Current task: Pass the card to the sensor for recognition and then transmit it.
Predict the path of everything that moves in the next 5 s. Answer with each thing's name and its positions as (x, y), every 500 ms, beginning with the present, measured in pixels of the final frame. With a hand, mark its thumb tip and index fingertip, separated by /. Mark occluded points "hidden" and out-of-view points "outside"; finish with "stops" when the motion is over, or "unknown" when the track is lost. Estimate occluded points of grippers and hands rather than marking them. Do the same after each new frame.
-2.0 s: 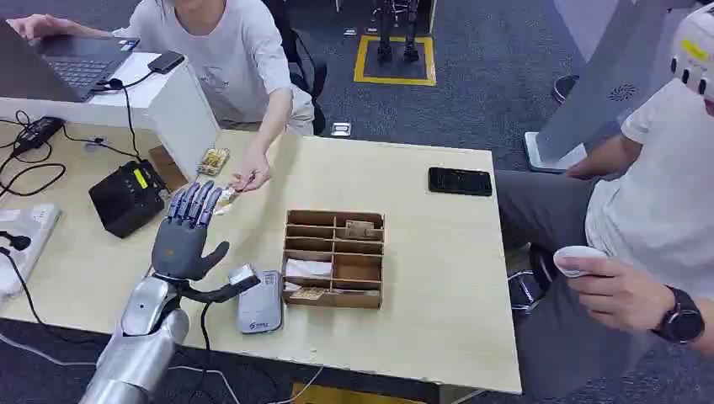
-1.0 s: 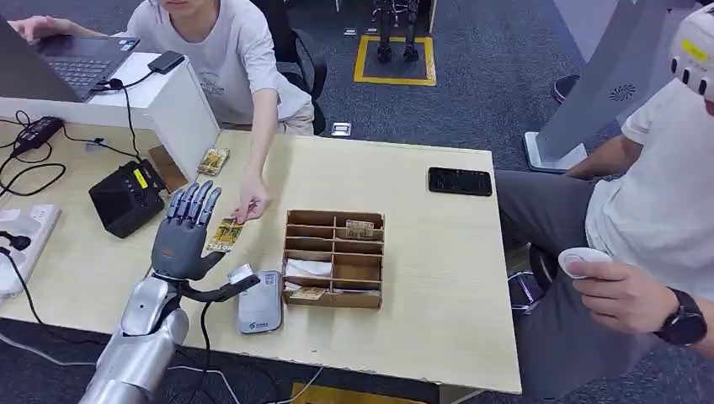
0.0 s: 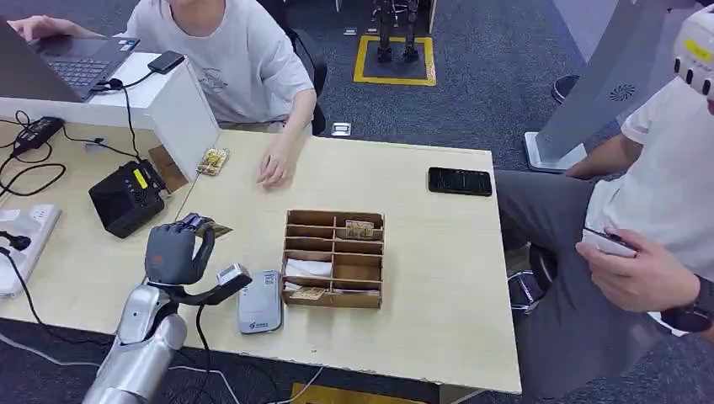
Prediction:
gold printed card: (212, 230) (230, 235) (246, 241) (251, 251) (232, 253) (223, 255) (221, 283) (226, 285) (233, 280) (242, 281) (251, 297)
gray robot hand: (210, 229)/(207, 222) (222, 235)/(220, 225) (233, 242)/(232, 230) (239, 251)/(234, 239) (221, 252)/(213, 238) (210, 253)/(202, 240) (209, 280)/(205, 266) (215, 282)/(210, 269) (223, 278)/(215, 265) (232, 279)/(223, 266) (243, 295)/(236, 282)
middle human hand: (260, 172)/(259, 183) (290, 103)/(294, 111) (312, 48)/(320, 54) (301, 47)/(314, 55) (297, 40)/(310, 46) (293, 35)/(304, 40) (291, 31)/(303, 35) (286, 49)/(299, 54) (282, 72)/(296, 80) (266, 91)/(279, 103) (267, 134)/(277, 146)
human hand with wristwatch on the right: (606, 230)/(577, 246) (585, 239)/(559, 255) (579, 248)/(553, 265) (621, 253)/(589, 271) (641, 250)/(608, 267) (644, 246)/(609, 262) (648, 238)/(611, 254) (639, 238)/(603, 253) (627, 240)/(593, 255) (625, 238)/(592, 252) (617, 246)/(585, 261)
human hand on the left: (35, 36)/(20, 32) (116, 46)/(106, 47) (180, 54)/(172, 59) (172, 52)/(164, 57) (177, 52)/(169, 56) (188, 52)/(173, 55) (188, 52)/(147, 52) (180, 51)/(145, 54) (170, 51)/(148, 56) stops

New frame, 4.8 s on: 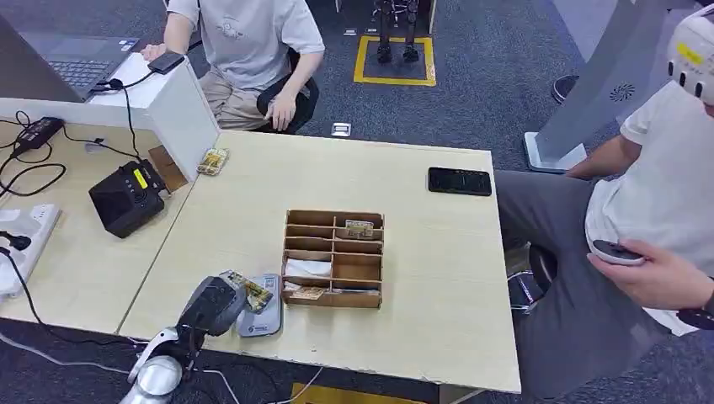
gold printed card: (249, 291) (254, 306) (259, 305) (263, 304) (230, 270) (196, 230) (179, 196) (173, 182) (196, 184) (235, 174) (249, 162)
gray card reader: (260, 305) (261, 317) (262, 318) (262, 319) stops
gray robot hand: (240, 290)/(233, 277) (247, 302)/(240, 289) (251, 303)/(245, 290) (256, 304)/(250, 290) (218, 272)/(209, 261) (184, 233)/(169, 225) (172, 200)/(154, 191) (169, 186)/(153, 177) (184, 193)/(148, 171) (216, 201)/(158, 150) (280, 234)/(250, 167)
middle human hand: (267, 117)/(274, 128) (267, 158)/(280, 173) (279, 176)/(293, 189) (292, 194)/(305, 204) (293, 198)/(308, 207) (264, 186)/(276, 200) (211, 171)/(214, 188) (196, 178)/(194, 185) (219, 178)/(215, 185) (249, 172)/(246, 178) (253, 162)/(252, 169)
human hand with wristwatch on the right: (621, 242)/(589, 257) (610, 252)/(580, 267) (625, 254)/(592, 267) (641, 255)/(603, 267) (618, 249)/(589, 263) (577, 239)/(555, 254) (544, 232)/(524, 247) (553, 232)/(532, 247) (601, 204)/(577, 213) (663, 161)/(641, 160) (666, 155)/(645, 154)

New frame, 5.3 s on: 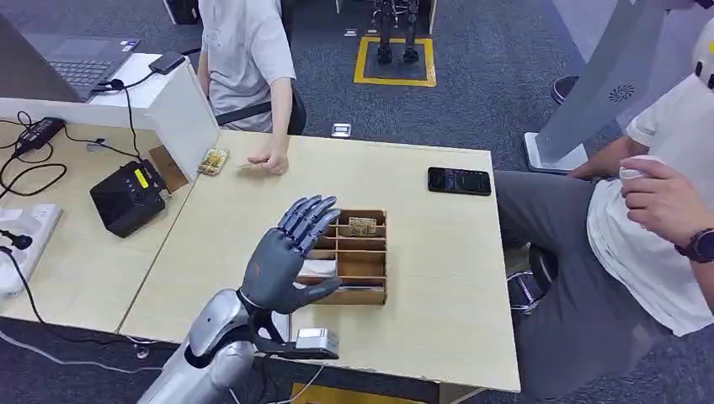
gold printed card: (251, 166) (250, 174) (248, 165) (248, 162) (263, 160) (215, 158) (214, 161) stops
gray robot hand: (339, 281)/(338, 211) (337, 281)/(353, 229) (320, 278)/(332, 223) (307, 273)/(317, 218) (300, 277)/(312, 218) (303, 269)/(315, 204) (312, 263)/(327, 194) (316, 264)/(333, 199) (315, 266)/(334, 206) stops
middle human hand: (250, 160)/(248, 167) (254, 165)/(251, 175) (254, 165)/(253, 175) (258, 158)/(257, 169) (261, 157)/(258, 165) (221, 152)/(226, 157) (221, 155)/(226, 162) (221, 157)/(219, 167) stops
human hand with wristwatch on the right: (645, 161)/(621, 163) (616, 184)/(589, 187) (607, 196)/(580, 198) (610, 191)/(583, 192) (627, 172)/(600, 174) (636, 157)/(609, 158) (620, 164)/(592, 167) (611, 170)/(583, 174) (606, 172)/(579, 177) (604, 173)/(576, 177) (599, 174)/(571, 178)

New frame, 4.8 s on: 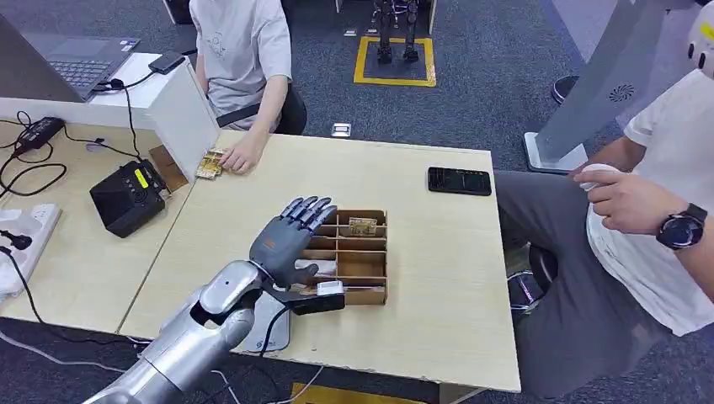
gold printed card: (211, 166) (211, 163) (212, 161) (214, 156) stops
gray robot hand: (317, 268)/(336, 208) (319, 269)/(338, 208) (320, 268)/(336, 208) (318, 267)/(332, 207) (319, 266)/(333, 205) (320, 267)/(334, 206) (320, 266)/(333, 206) (320, 263)/(332, 207) (319, 256)/(329, 217) (319, 250)/(327, 227) (319, 244)/(325, 234)
middle human hand: (221, 162)/(224, 167) (221, 163)/(222, 168) (219, 163)/(217, 171) (220, 161)/(213, 171) (220, 160)/(212, 171) (221, 147)/(216, 163) (219, 140)/(215, 158) stops
human hand with wristwatch on the right: (602, 173)/(575, 177) (594, 175)/(566, 179) (589, 178)/(561, 183) (591, 176)/(563, 181) (589, 177)/(560, 183) (583, 182)/(555, 187) (582, 186)/(554, 192) (585, 187)/(557, 193) (590, 183)/(563, 190) (596, 179)/(569, 186) (603, 175)/(576, 181)

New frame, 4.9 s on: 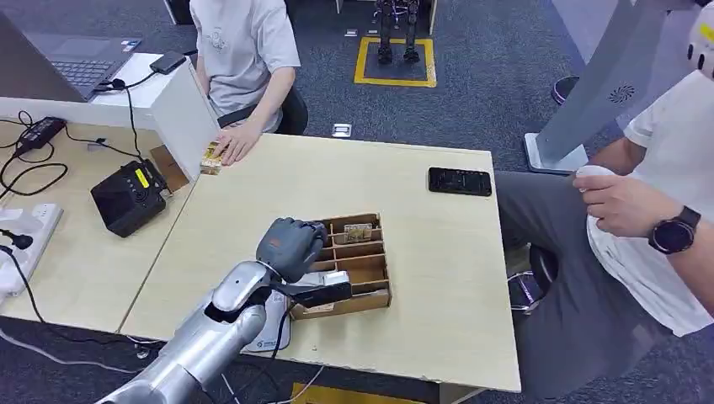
gray robot hand: (318, 244)/(325, 234) (321, 244)/(328, 233) (321, 246)/(328, 227) (313, 250)/(322, 213) (306, 253)/(317, 200) (299, 259)/(312, 196) (292, 264)/(304, 201) (292, 271)/(307, 209) (293, 274)/(308, 212) stops
middle human hand: (216, 141)/(214, 155) (216, 141)/(214, 155) (218, 141)/(216, 157) (222, 141)/(221, 160) (225, 141)/(226, 164) (257, 170)/(267, 186) (279, 207)/(302, 216) (285, 214)/(309, 221) (290, 202)/(311, 211) (296, 187)/(311, 198) (302, 173)/(312, 186)
human hand with wristwatch on the right: (600, 176)/(573, 183) (613, 169)/(588, 174) (625, 166)/(600, 170) (633, 169)/(608, 173) (642, 173)/(616, 177) (643, 177)/(615, 182) (633, 178)/(606, 184) (629, 177)/(602, 181) stops

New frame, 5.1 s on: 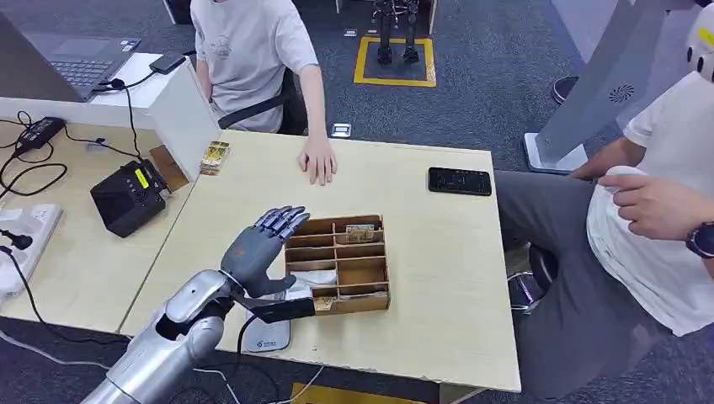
gray robot hand: (295, 278)/(309, 214) (296, 278)/(309, 214) (296, 278)/(309, 214) (299, 278)/(312, 214) (303, 274)/(314, 210) (307, 270)/(317, 208) (308, 270)/(318, 208) (306, 263)/(315, 218) (301, 242)/(306, 233) (287, 209)/(295, 199) outside
human hand with wristwatch on the right: (625, 175)/(598, 181) (625, 175)/(598, 181) (623, 173)/(596, 177) (619, 171)/(592, 175) (612, 171)/(585, 177) (606, 173)/(579, 179) (610, 174)/(584, 180) (612, 175)/(587, 181) (611, 175)/(587, 182) outside outside

